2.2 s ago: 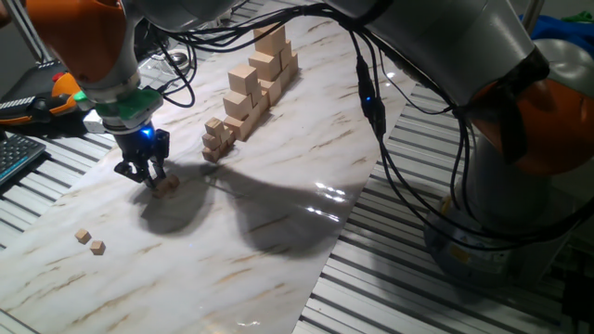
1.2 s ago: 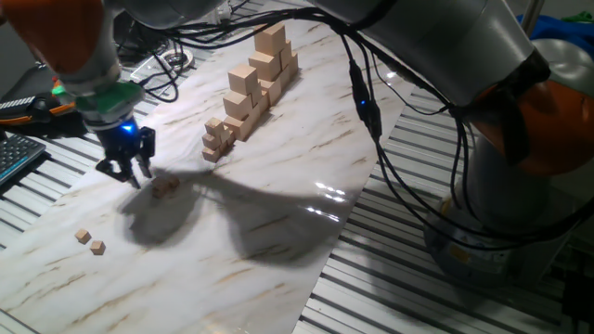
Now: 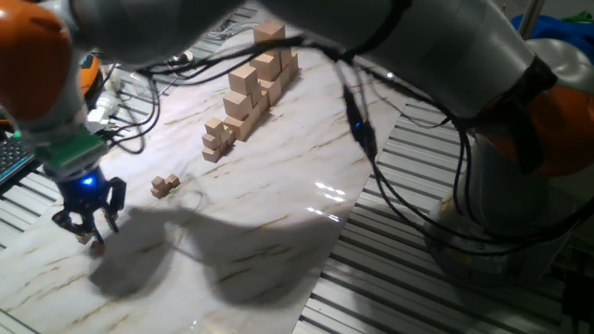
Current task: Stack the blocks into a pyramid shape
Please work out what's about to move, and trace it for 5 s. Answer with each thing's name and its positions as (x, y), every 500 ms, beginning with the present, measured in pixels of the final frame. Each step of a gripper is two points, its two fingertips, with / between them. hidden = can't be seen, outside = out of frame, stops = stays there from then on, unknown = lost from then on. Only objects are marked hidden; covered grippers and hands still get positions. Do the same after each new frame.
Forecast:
small wooden cube: (97, 248) (97, 248) (97, 248) (97, 248) (97, 248) (97, 248) (97, 248) (97, 248) (99, 248) (104, 225) (115, 203)
gripper: (96, 237)/(110, 228) (94, 239)/(108, 231) (93, 244)/(109, 238) (91, 245)/(107, 240) (85, 244)/(112, 241) (84, 244)/(111, 244) (83, 244)/(109, 246) (87, 247)/(104, 248) (91, 246)/(101, 246) (96, 226)/(106, 227) (110, 199)/(119, 202)

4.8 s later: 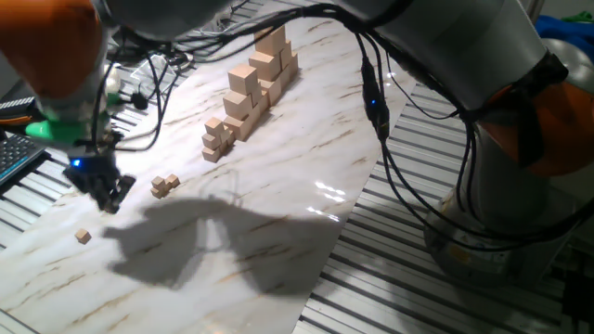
small wooden cube: (109, 208) (124, 195) (140, 184) (152, 176) (160, 172) (163, 172) (164, 172) (166, 174) stops
gripper: (102, 207)/(111, 210) (117, 191)/(125, 194) (131, 180)/(138, 184) (145, 171)/(153, 175) (156, 167)/(164, 170) (160, 167)/(167, 170) (159, 167)/(166, 171) (160, 169)/(167, 173) (161, 170)/(168, 173) stops

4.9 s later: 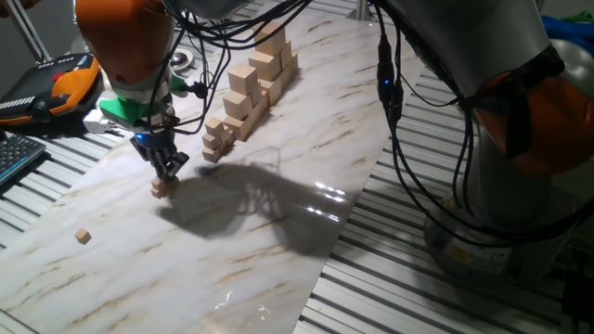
gripper: (162, 173)/(168, 177) (162, 174)/(168, 178) (162, 174)/(168, 178) (162, 174)/(169, 178) (162, 175)/(169, 178) (162, 174)/(170, 178) (161, 173)/(171, 179) (161, 173)/(171, 179) (160, 171)/(170, 176) (149, 170)/(159, 175) (126, 180)/(137, 184)

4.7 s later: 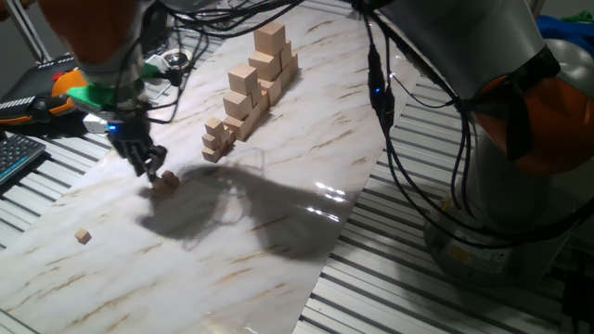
gripper: (139, 173)/(149, 177) (117, 187)/(129, 191) (103, 199)/(114, 204) (93, 210)/(104, 215) (92, 210)/(104, 217) (88, 210)/(108, 216) (80, 213)/(100, 220) (75, 225)/(94, 234) (71, 227)/(89, 237) (70, 232)/(88, 241) (77, 234)/(84, 238)

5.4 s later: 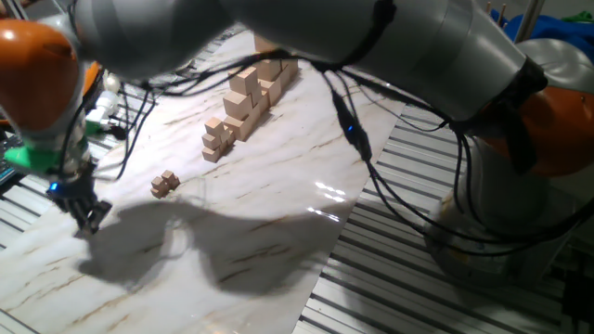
small wooden cube: (87, 230) (107, 202) (126, 185) (138, 179) (137, 181) (136, 183) (141, 177) (146, 171) (151, 167) (155, 168) (158, 171)
gripper: (81, 224)/(89, 227) (100, 198)/(109, 201) (120, 182)/(129, 184) (133, 176)/(141, 178) (131, 179)/(139, 180) (127, 183)/(136, 184) (127, 182)/(136, 183) (138, 168)/(146, 169) (147, 164)/(154, 166) (151, 166)/(159, 168) (154, 172)/(161, 174)

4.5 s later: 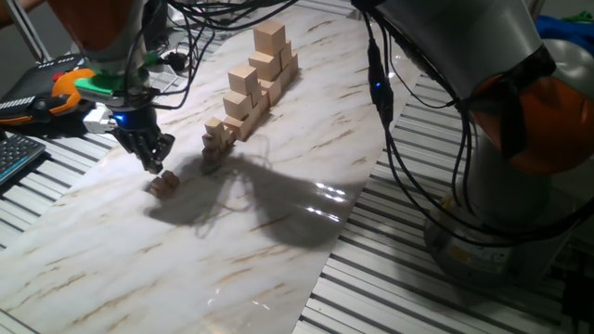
gripper: (150, 166)/(157, 168) (153, 171)/(161, 173) (155, 173)/(163, 175) (156, 173)/(163, 175) (154, 172)/(165, 175) (148, 173)/(160, 176) (138, 176)/(150, 178) (145, 174)/(146, 174) (158, 157)/(158, 157) (172, 147)/(172, 147) (177, 143)/(177, 143)

